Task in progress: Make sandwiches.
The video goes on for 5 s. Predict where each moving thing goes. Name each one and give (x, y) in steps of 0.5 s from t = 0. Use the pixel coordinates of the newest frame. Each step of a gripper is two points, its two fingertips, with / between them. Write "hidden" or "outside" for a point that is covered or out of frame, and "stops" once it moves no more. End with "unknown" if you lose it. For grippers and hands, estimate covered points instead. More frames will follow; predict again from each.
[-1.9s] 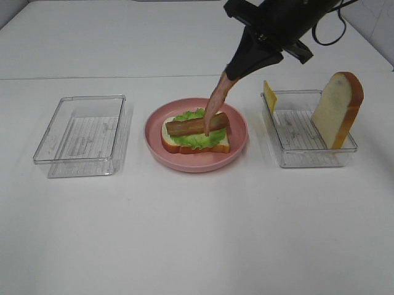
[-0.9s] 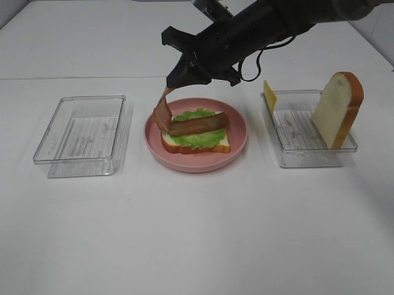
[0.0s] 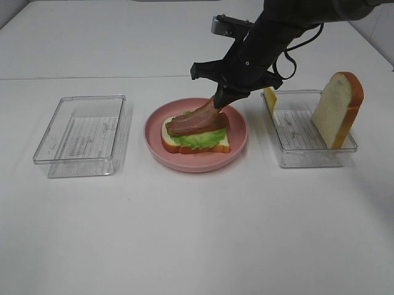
bacon strip: (196, 118) (203, 124) stops
yellow cheese slice: (270, 99) (270, 99) (270, 99) (270, 99) (270, 99) (270, 99) (271, 100) (272, 100) (273, 91) (260, 71) (196, 75)
black robot gripper: (214, 105)/(217, 108) (208, 105)/(233, 105) (217, 81)/(250, 78) (236, 84)/(268, 83) (255, 87)/(287, 88) (255, 97)/(282, 98) (261, 100)/(277, 100) (267, 100)/(276, 98) (271, 89)/(277, 86) (258, 65)/(263, 62) (196, 68)/(201, 64)

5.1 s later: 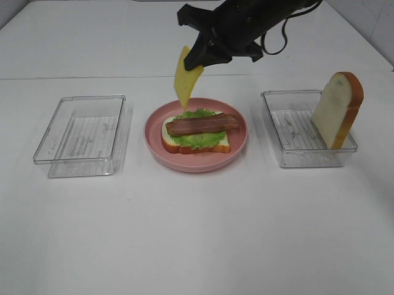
yellow cheese slice: (187, 77) (173, 107) (190, 115) (198, 120) (201, 125) stops
white bread slice: (337, 111) (337, 111) (337, 111) (337, 111) (337, 111) (337, 111) (337, 111) (337, 111) (336, 111) (326, 101) (290, 76)
black robot gripper: (187, 69)/(191, 66) (172, 101)/(176, 97) (194, 106)/(201, 104) (193, 104)/(218, 104) (207, 89)/(237, 89) (251, 86)/(286, 86) (295, 83)/(334, 82) (326, 84)/(365, 82) (333, 95)/(359, 89) (328, 90)/(349, 82) (296, 62)/(319, 59)

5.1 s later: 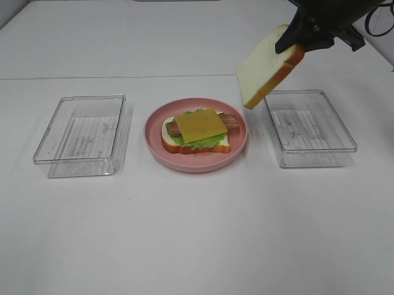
white bread slice: (270, 66) (229, 79) (190, 90) (190, 105) (194, 111) (198, 116) (199, 117) (201, 122) stops
black robot gripper: (277, 52)/(300, 52) (241, 65)/(262, 74) (203, 78)/(222, 90) (203, 94)/(221, 105) (201, 94)/(225, 112) (199, 92)/(230, 118) (203, 93)/(231, 117) (229, 94)/(266, 110) (270, 72)/(315, 77) (325, 59)/(379, 57) outside

